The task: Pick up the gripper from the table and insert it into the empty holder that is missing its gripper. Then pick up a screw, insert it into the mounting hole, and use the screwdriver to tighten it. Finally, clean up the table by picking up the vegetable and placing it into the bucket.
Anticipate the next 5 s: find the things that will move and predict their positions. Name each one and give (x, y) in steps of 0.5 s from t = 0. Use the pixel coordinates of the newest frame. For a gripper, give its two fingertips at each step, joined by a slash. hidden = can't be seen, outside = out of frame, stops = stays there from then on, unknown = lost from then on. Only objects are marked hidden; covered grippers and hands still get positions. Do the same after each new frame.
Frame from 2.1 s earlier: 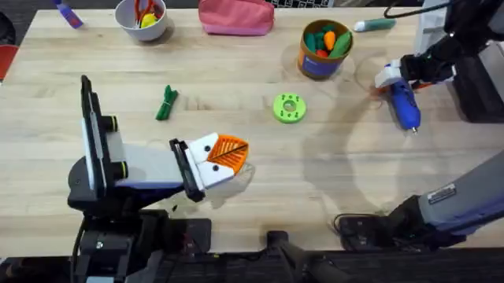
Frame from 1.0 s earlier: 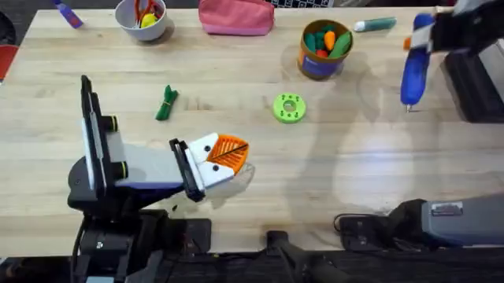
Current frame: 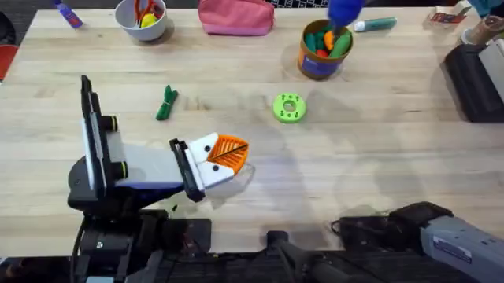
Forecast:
blue electric screwdriver: (346, 2) (289, 24) (231, 46) (185, 66) (160, 79) (160, 82) (161, 85) stops
right gripper: outside outside outside (162, 56)/(186, 14) (146, 97)/(163, 39) (147, 100)/(161, 42) (147, 101)/(160, 46) stops

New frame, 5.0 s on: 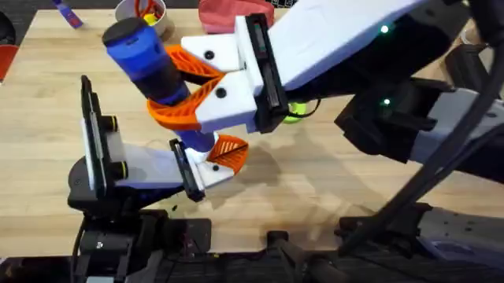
blue electric screwdriver: (163, 86) (161, 86) (161, 86) (159, 81) (174, 62) (237, 55) (324, 78) (375, 95) (372, 103) (369, 111) (369, 112)
left gripper: (247, 143)/(249, 146) (247, 143)/(249, 146) (247, 143)/(249, 146) (247, 143)/(249, 146) (247, 143)/(249, 146) (247, 143)/(249, 146) (247, 143)/(249, 146) (246, 140)/(250, 149) (243, 133)/(254, 158) (239, 126)/(258, 166) (207, 108)/(238, 140)
right gripper: (148, 102)/(161, 48) (146, 101)/(158, 48) (146, 101)/(158, 49) (143, 95)/(157, 43) (146, 58)/(166, 21) (195, 31)/(220, 16) (293, 70)/(314, 56) (351, 97)/(369, 84) (349, 107)/(366, 92) (347, 116)/(363, 101) (351, 86)/(386, 67)

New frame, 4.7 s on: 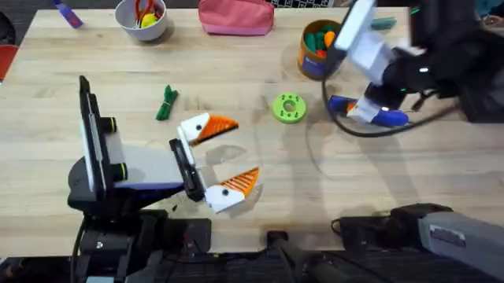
green toy vegetable bundle: (167, 104) (167, 104) (167, 104) (167, 104) (167, 104) (167, 104) (167, 103) (163, 69) (203, 31) (275, 8) (322, 19)
left gripper: (239, 125)/(258, 167) (185, 97)/(224, 122) (138, 74)/(192, 84) (114, 66)/(172, 73) (108, 80)/(173, 88) (128, 97)/(186, 106) (153, 100)/(180, 106) (157, 66)/(170, 70) outside outside (323, 30)/(331, 35)
right gripper: (349, 109)/(373, 89) (353, 71)/(394, 52) (357, 41)/(410, 23) (356, 41)/(408, 24) (355, 42)/(406, 26) (354, 42)/(406, 27) (354, 42)/(406, 27) (354, 42)/(406, 27) (356, 42)/(407, 28) (360, 42)/(410, 30) (361, 42)/(410, 30)

